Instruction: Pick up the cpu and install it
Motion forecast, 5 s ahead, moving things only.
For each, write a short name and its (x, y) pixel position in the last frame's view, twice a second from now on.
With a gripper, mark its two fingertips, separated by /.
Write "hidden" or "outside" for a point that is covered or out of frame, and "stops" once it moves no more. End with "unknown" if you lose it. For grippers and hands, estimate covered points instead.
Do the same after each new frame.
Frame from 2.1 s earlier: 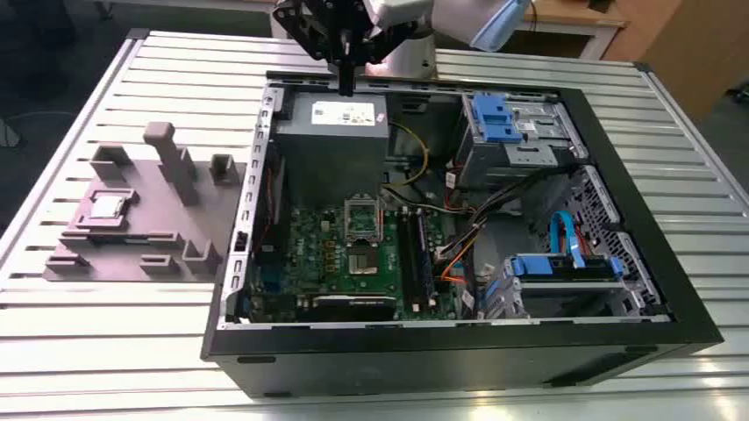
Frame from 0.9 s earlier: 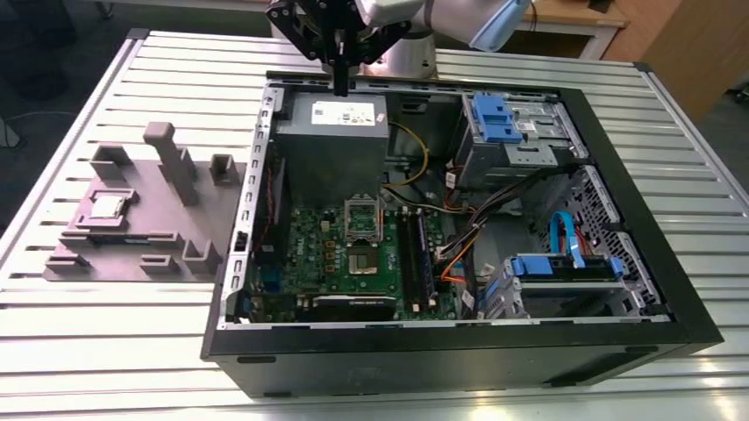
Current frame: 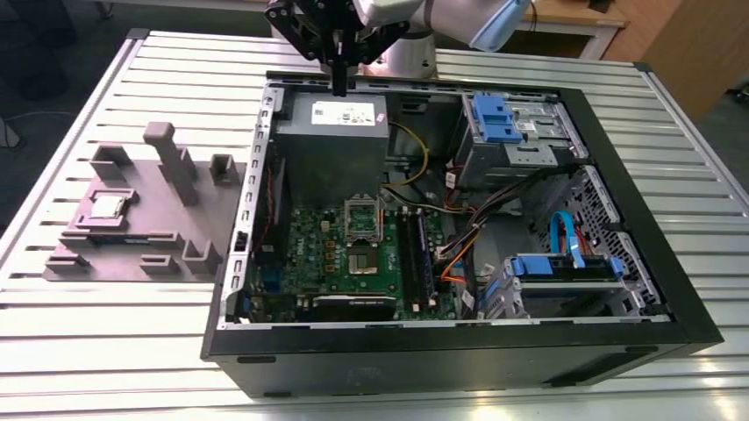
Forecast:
gripper: (341, 92)/(341, 92) (339, 92)/(339, 92) (337, 92)/(337, 92) (335, 92)/(335, 92) (335, 92)/(334, 92) (334, 92)/(334, 92) (329, 92)/(328, 92) stops

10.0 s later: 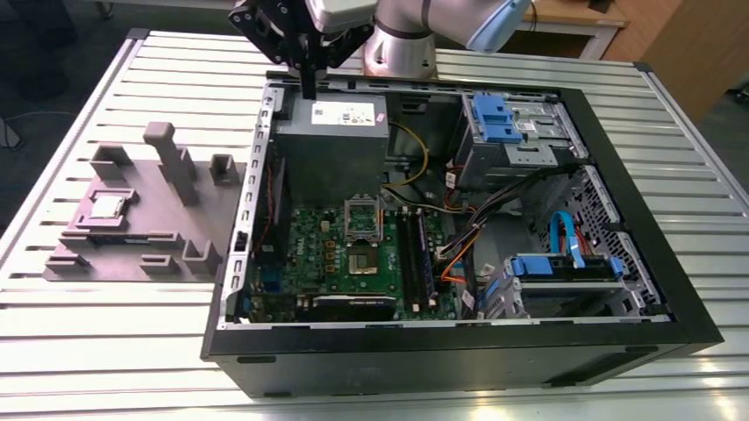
gripper: (312, 95)/(312, 95) (310, 95)/(310, 95) (308, 96)/(308, 96) (306, 96)/(306, 96) (303, 96)/(303, 96) (301, 96)/(301, 96) (299, 97)/(299, 96) stops

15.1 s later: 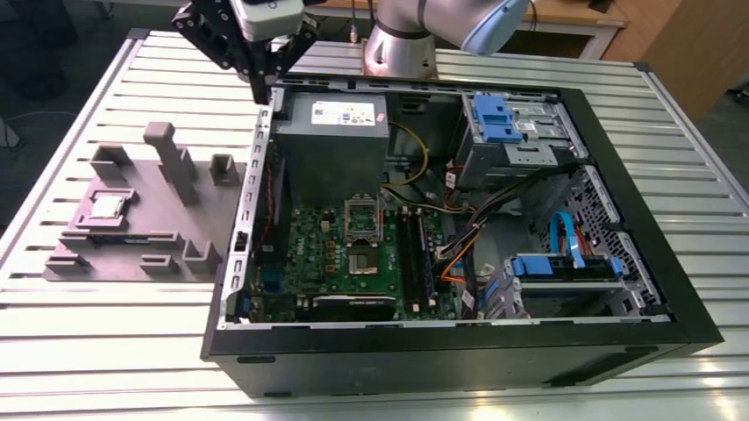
gripper: (265, 101)/(264, 101) (262, 101)/(262, 101) (260, 101)/(260, 101) (258, 101)/(258, 101) (256, 101)/(255, 101) (253, 101)/(252, 101) (250, 101)/(250, 101) (248, 102)/(247, 102) (245, 102)/(245, 102) stops

